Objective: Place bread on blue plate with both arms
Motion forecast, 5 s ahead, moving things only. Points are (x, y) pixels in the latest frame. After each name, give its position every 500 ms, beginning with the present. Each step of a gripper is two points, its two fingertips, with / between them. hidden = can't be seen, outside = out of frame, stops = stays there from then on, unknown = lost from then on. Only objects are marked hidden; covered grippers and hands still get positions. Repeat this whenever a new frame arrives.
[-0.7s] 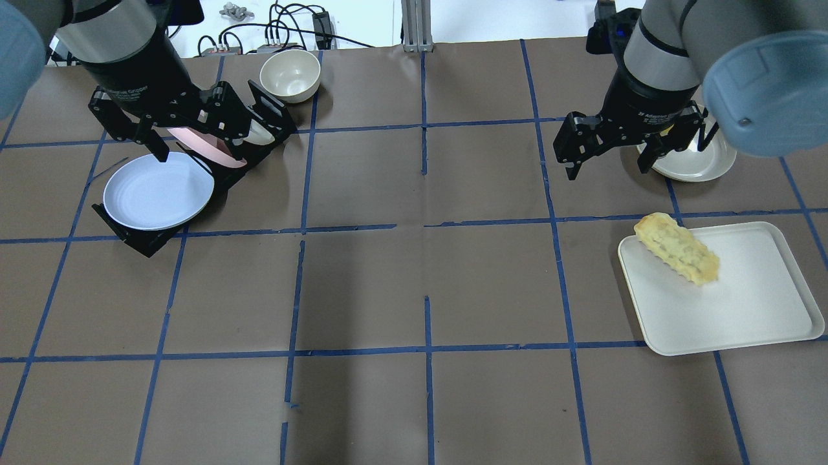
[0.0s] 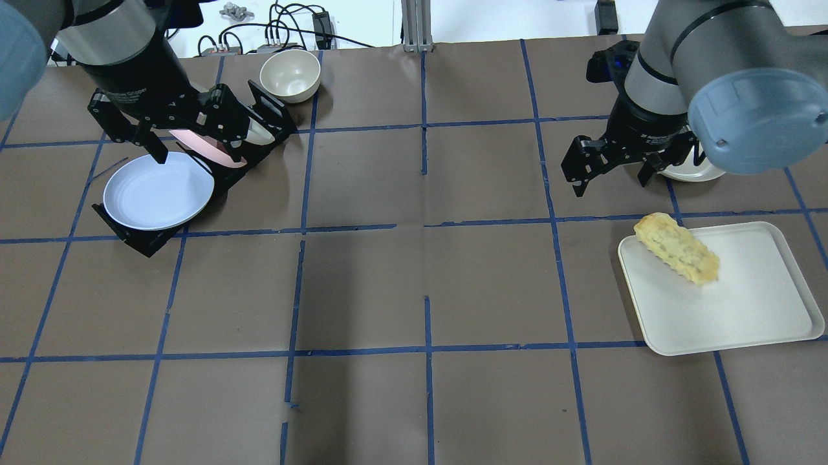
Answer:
blue plate: (158, 191) (158, 191) (158, 191) (158, 191) (158, 191) (157, 192) (156, 193) (143, 195) (152, 206) (226, 227) (315, 227)
yellow bread: (677, 248) (677, 248) (677, 248) (677, 248) (677, 248) (677, 248) (677, 248) (675, 240) (669, 226) (665, 219) (663, 218)
robot's left gripper: (169, 159)/(237, 157) (124, 152)/(186, 151) (70, 144)/(117, 146) (70, 166)/(106, 165) (92, 185)/(123, 182) (106, 190)/(130, 187) (118, 190)/(122, 189) (102, 184)/(104, 184) (103, 196)/(106, 196) (170, 219)/(173, 219) (273, 216)/(277, 216)
robot's right gripper: (578, 192)/(639, 184) (651, 217)/(698, 199) (663, 221)/(693, 187) (675, 235)/(703, 202) (669, 256)/(701, 228) (663, 263)/(693, 241) (677, 252)/(681, 249) (681, 240)/(684, 239) (673, 226)/(676, 225) (669, 218)/(672, 217) (668, 218)/(671, 217)

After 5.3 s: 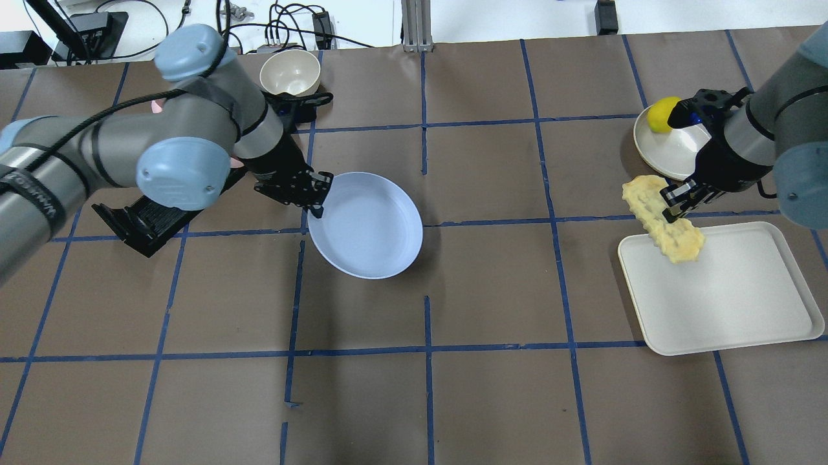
blue plate: (365, 225) (414, 222) (427, 221) stops
yellow bread: (662, 218) (639, 210) (550, 208) (478, 210) (444, 211) (440, 217) (449, 224) stops
robot's left gripper: (320, 214)/(323, 214) (369, 215)/(372, 215) (375, 204)/(383, 204) (305, 185)/(348, 179) (232, 180)/(289, 178) (201, 163)/(264, 162) (192, 164)/(255, 161) stops
robot's right gripper: (667, 217)/(670, 216) (647, 211)/(650, 210) (554, 207)/(557, 206) (483, 210)/(486, 209) (440, 206)/(443, 204) (430, 210)/(437, 207) (423, 204)/(432, 199) (433, 192)/(475, 173) (516, 185)/(565, 171) (552, 167)/(607, 154) (571, 161)/(630, 148)

